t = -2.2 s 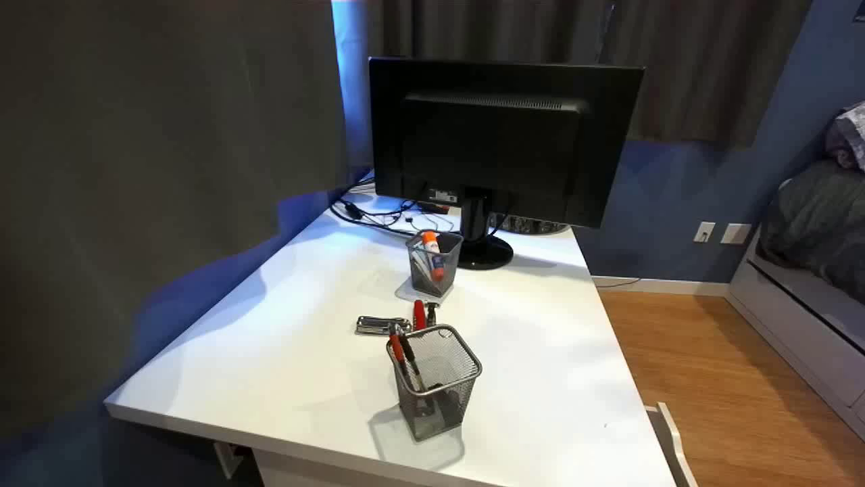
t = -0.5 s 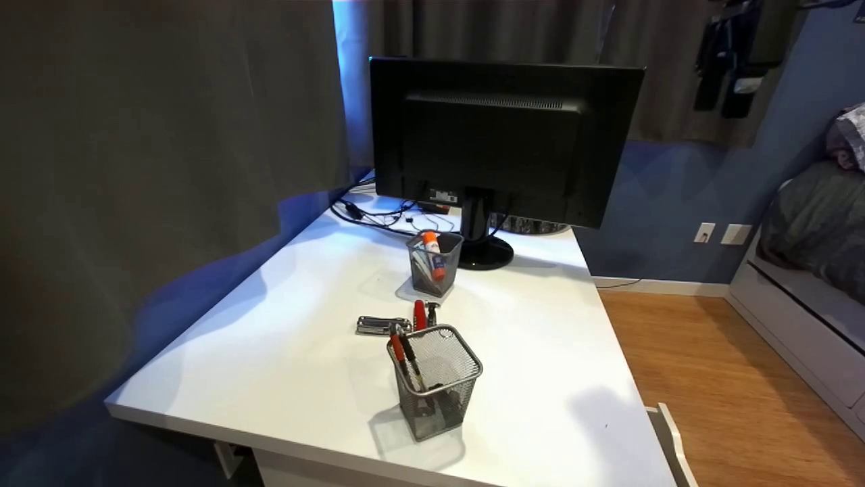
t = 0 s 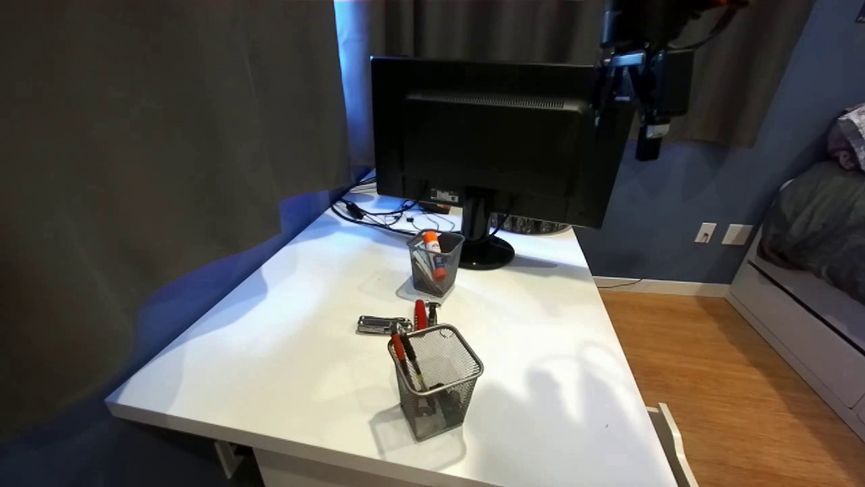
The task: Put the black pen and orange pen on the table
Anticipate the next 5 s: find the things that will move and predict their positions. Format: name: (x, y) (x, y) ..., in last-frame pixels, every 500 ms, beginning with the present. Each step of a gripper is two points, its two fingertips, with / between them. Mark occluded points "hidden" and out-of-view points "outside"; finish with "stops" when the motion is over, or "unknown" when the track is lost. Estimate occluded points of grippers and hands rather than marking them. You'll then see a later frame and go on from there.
gripper: (632, 146)/(665, 158) (562, 171)/(603, 184) (542, 166)/(580, 181) (451, 220)/(488, 246) (407, 280)/(446, 307) (398, 290)/(431, 310) (389, 302)/(416, 319) (392, 318)/(408, 329) (403, 321)/(404, 322) (402, 320)/(407, 323) (406, 320)/(429, 331)

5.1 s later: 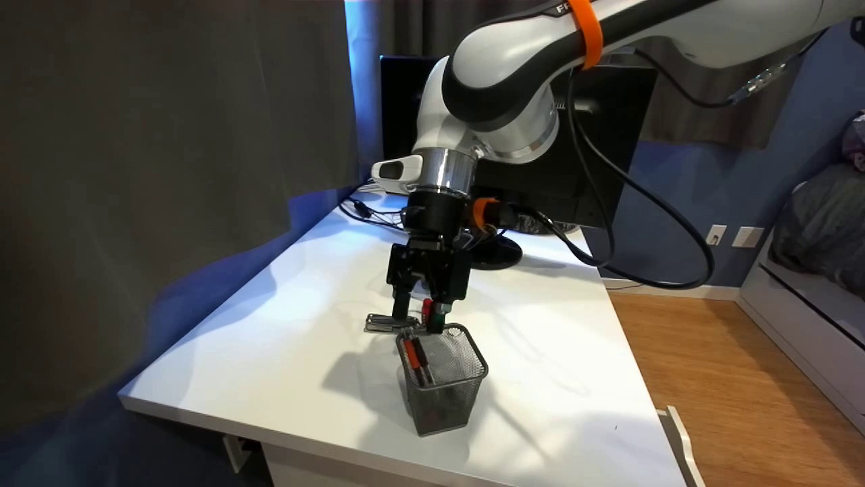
black pen: (426, 368) (426, 368) (428, 369) (423, 361) (418, 325) (429, 253) (499, 262) (556, 302) (583, 334) (572, 356) (569, 372)
gripper: (406, 318)/(434, 331) (410, 326)/(428, 334) (416, 331)/(419, 332) (412, 325)/(415, 326) (411, 277)/(414, 278) (429, 202)/(430, 203) (498, 212)/(500, 213) (566, 266)/(568, 267) (562, 310)/(564, 311) (536, 310)/(542, 318) (473, 266)/(484, 283)

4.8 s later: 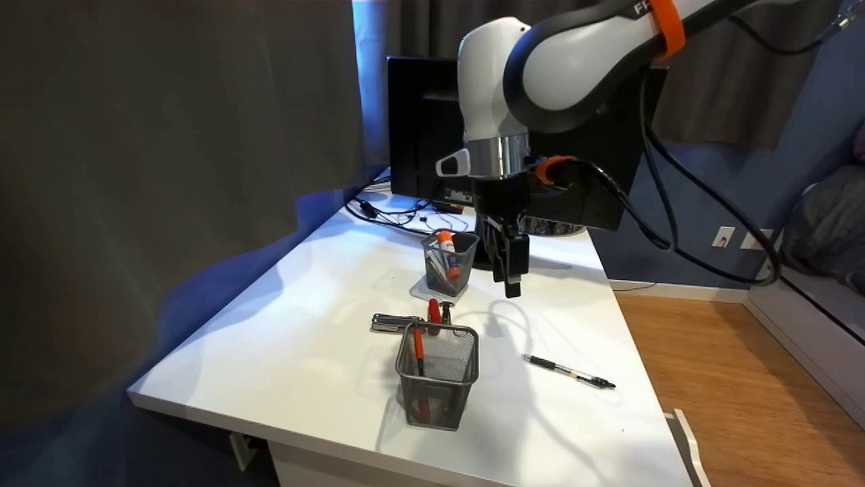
orange pen: (420, 369) (422, 369) (422, 369) (422, 369) (422, 369) (424, 368) (424, 368) (424, 368) (424, 368) (425, 365) (426, 345)
gripper: (505, 282)/(513, 296) (438, 259)/(457, 278) (419, 291)/(446, 310) (401, 307)/(423, 324) (403, 317)/(411, 325) (407, 320)/(411, 324) (402, 304)/(418, 317) (411, 312)/(420, 318) (418, 317)/(419, 318) (419, 315)/(421, 316) (419, 296)/(421, 297)

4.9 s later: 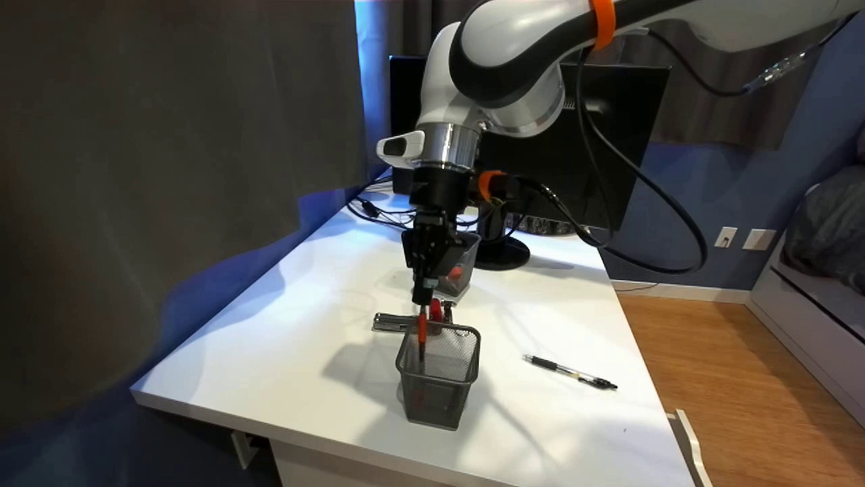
orange pen: (422, 353) (438, 320) (466, 257) (542, 245) (569, 283) (584, 309) (587, 325) (586, 341) (578, 350) stops
gripper: (418, 302)/(419, 303) (430, 269)/(432, 269) (453, 204)/(454, 204) (521, 191)/(523, 191) (544, 244)/(545, 244) (557, 277)/(559, 278) (560, 294)/(561, 295) (553, 318)/(555, 319) (543, 327)/(547, 331) (526, 292)/(540, 304) (507, 228)/(530, 236)

